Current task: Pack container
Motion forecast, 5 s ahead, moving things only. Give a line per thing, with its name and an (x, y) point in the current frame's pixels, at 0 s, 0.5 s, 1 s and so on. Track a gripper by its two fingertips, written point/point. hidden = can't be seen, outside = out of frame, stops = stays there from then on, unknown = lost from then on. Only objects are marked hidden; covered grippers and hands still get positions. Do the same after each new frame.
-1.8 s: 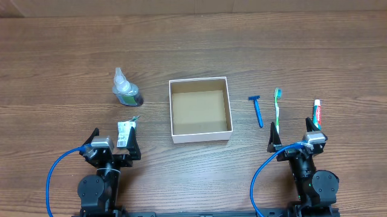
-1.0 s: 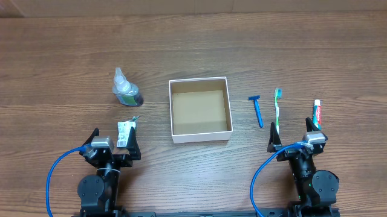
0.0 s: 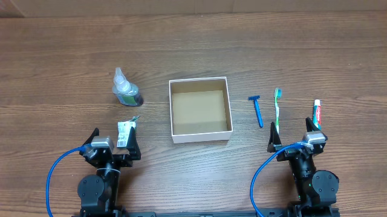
clear soap pump bottle: (127, 91) (127, 91) (127, 91) (127, 91) (127, 91) (127, 91) (128, 91) (129, 92) (124, 86) (153, 80) (183, 88)
left gripper: (97, 128)/(132, 127) (97, 128)/(133, 127) (107, 108)/(132, 110) (116, 87)/(130, 93) (121, 70)/(128, 83) (126, 67)/(128, 84) (128, 72)/(128, 85) (127, 77)/(129, 86) (122, 70)/(125, 79) (149, 62)/(152, 73) (182, 68)/(181, 79)

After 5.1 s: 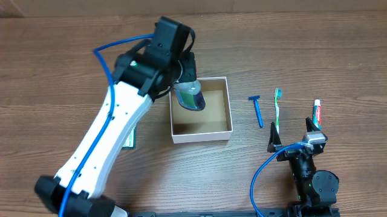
clear soap pump bottle: (188, 91) (184, 88) (187, 86) (186, 88) (184, 90) (183, 92) stops
left gripper: (188, 70)/(186, 81) (188, 68)/(186, 78) (192, 68)/(190, 77) (192, 71)/(190, 80) (192, 74)/(189, 83) (191, 77)/(187, 88) (187, 79)/(184, 93) (169, 89)/(166, 109) (155, 101)/(153, 125) (148, 113)/(147, 136) (146, 121)/(145, 141)

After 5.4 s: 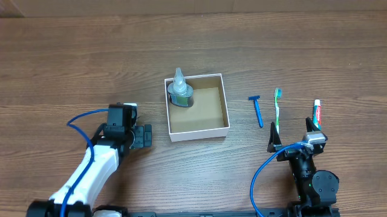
green and white soap packet: hidden hidden hidden (153, 113) (179, 107) (185, 112) (182, 116) (181, 116) stops
left gripper: (144, 127)/(144, 146) (143, 120)/(143, 138) (142, 113)/(142, 131) (155, 102)/(155, 121) (182, 98)/(180, 117) (190, 104)/(186, 121) (177, 101)/(175, 118) (156, 91)/(159, 109) (136, 82)/(143, 100) (127, 78)/(136, 98) (127, 78)/(135, 98)

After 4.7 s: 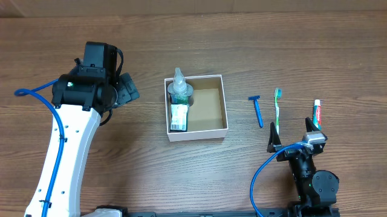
right gripper: (272, 122)/(307, 118) (272, 122)/(307, 118) (269, 123)/(299, 119) (264, 126)/(288, 122) (268, 113)/(277, 112) (269, 109)/(279, 109) (268, 108)/(281, 110) (271, 113)/(282, 113) (273, 114)/(282, 115) (276, 113)/(282, 113) (270, 108)/(276, 109)

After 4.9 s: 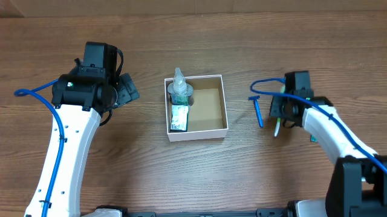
green toothbrush: (280, 110) (248, 105) (217, 101) (209, 100) (210, 105) (205, 110) stops
blue razor: (257, 110) (257, 110) (257, 110) hidden (257, 110) hidden hidden (257, 111) (255, 109) (239, 96) (207, 97)
right gripper: (276, 108)/(282, 109) (245, 108)/(251, 107) (214, 108)/(220, 106) (207, 106)/(214, 104) (208, 108)/(215, 105) (216, 110)/(227, 106) (245, 111)/(255, 107) (253, 113)/(262, 112) (251, 110)/(258, 109) (235, 99)/(242, 98) (204, 101)/(211, 99)

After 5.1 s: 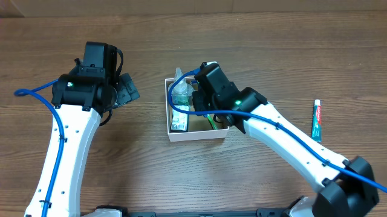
blue razor: (200, 98) (198, 115) (196, 117) stops
right gripper: (197, 102)/(204, 99) (195, 111)/(202, 109) (217, 105)/(228, 105) (261, 89)/(272, 94) (263, 89)/(274, 95) (270, 90)/(285, 98) (277, 100)/(301, 103) (283, 111)/(316, 108) (280, 118)/(317, 111) (271, 120)/(305, 113) (265, 124)/(297, 118)

